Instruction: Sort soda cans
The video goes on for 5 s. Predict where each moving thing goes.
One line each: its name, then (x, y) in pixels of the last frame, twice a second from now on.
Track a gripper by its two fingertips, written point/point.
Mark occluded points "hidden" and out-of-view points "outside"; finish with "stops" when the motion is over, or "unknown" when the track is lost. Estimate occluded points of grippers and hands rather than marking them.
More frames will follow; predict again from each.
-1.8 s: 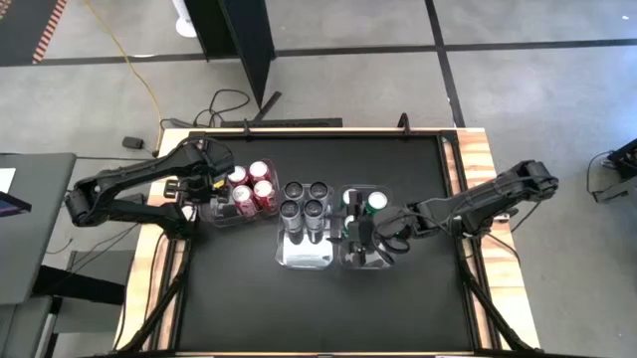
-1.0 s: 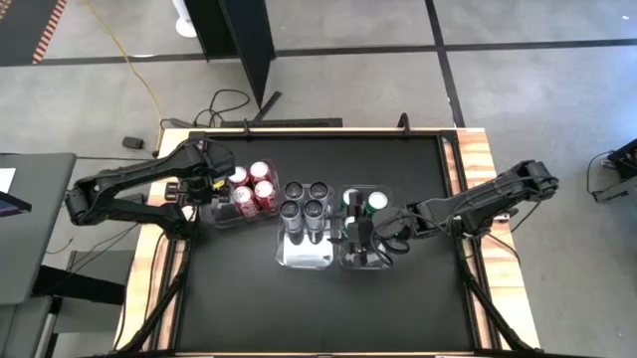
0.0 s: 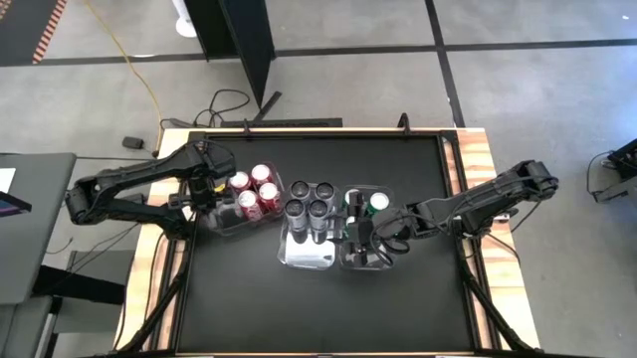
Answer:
left gripper: (216, 212)/(220, 212) (216, 212)/(220, 212) (215, 209)/(221, 208) (210, 202)/(226, 201) (208, 194)/(229, 193) (200, 189)/(221, 187) (195, 186)/(214, 184) (195, 187)/(214, 185) (201, 195)/(220, 192) stops
right gripper: (338, 241)/(342, 241) (338, 241)/(342, 241) (337, 241)/(343, 241) (333, 238)/(344, 238) (328, 230)/(342, 230) (291, 230)/(303, 232) (250, 238)/(259, 240) (241, 237)/(250, 239) (237, 239)/(245, 243) (236, 242)/(243, 246) (235, 246)/(241, 249)

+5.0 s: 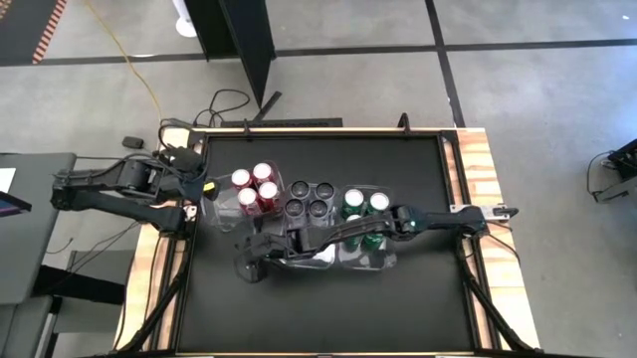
red soda can: (265, 179) (265, 179) (265, 179) (265, 179) (265, 179) (265, 179) (265, 179) (265, 179) (265, 179) (261, 176) (250, 170)
red soda can: (271, 198) (271, 198) (271, 198) (271, 198) (271, 198) (271, 198) (271, 198) (271, 198) (271, 198) (268, 194) (262, 186)
left gripper: (202, 200)/(219, 194) (203, 202)/(220, 196) (206, 203)/(220, 196) (209, 205)/(220, 196) (223, 215)/(230, 204) (219, 222)/(226, 210) (221, 223)/(229, 212) (225, 222)/(231, 212) (228, 218)/(230, 215) stops
right gripper: (235, 246)/(241, 249) (234, 241)/(240, 244) (256, 188)/(261, 191) (277, 137)/(281, 139) (281, 130)/(285, 132) (282, 145)/(286, 147) stops

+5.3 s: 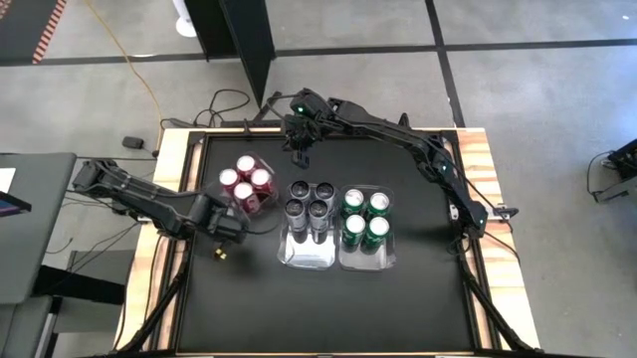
clear plastic tray: (243, 196) (248, 199) (251, 201) stops
red soda can: (233, 185) (238, 189) (241, 191) (245, 193) stops
red soda can: (247, 198) (255, 199) (259, 200) (263, 202) stops
left gripper: (231, 218)/(233, 215) (236, 222)/(238, 219) (241, 225)/(243, 222) (247, 228)/(249, 225) (247, 229)/(250, 225) (244, 227)/(248, 223) (239, 225)/(244, 219) (235, 224)/(241, 216) (237, 224)/(242, 217) (239, 224)/(244, 217) (242, 223)/(246, 217)

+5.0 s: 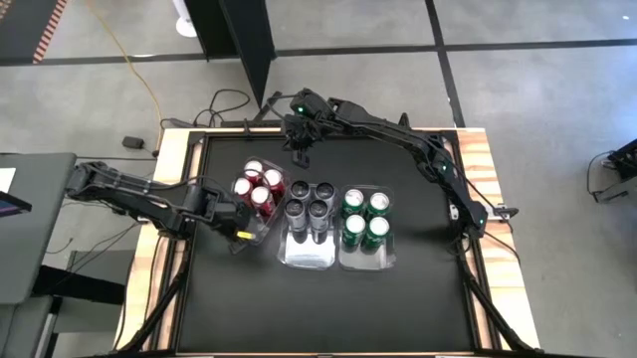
left gripper: (242, 223)/(246, 217) (247, 224)/(251, 218) (250, 224)/(254, 218) (243, 219)/(247, 214) (234, 215)/(237, 210) (228, 211)/(230, 207) (231, 210)/(234, 206) (238, 210)/(240, 206) (236, 207)/(238, 203) (232, 201)/(234, 197) (234, 200)/(236, 196)

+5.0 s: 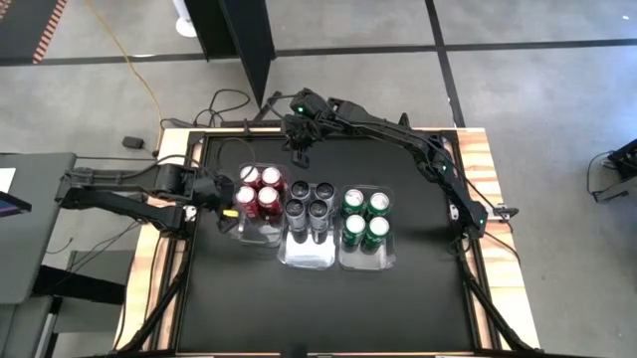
left gripper: (234, 200)/(236, 196) (244, 200)/(246, 196) (256, 205)/(258, 201) (267, 211)/(269, 207) (277, 215)/(279, 211) (278, 215)/(280, 211) (278, 216)/(280, 212) (276, 212)/(278, 208) (253, 202)/(254, 199) (238, 194)/(238, 191) (236, 197)/(236, 195)

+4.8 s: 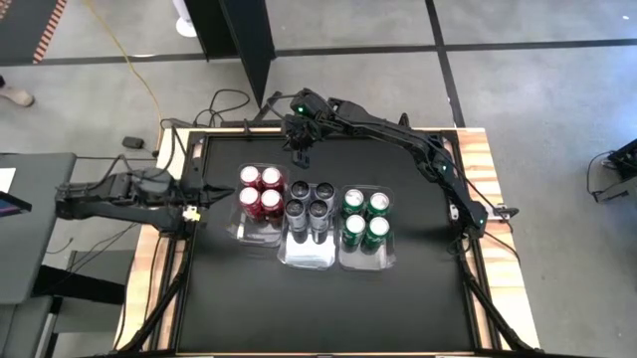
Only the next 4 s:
left gripper: (235, 192)/(235, 189) (237, 205)/(237, 203) (243, 211)/(243, 209) (248, 217)/(248, 215) (252, 220)/(252, 218) stops

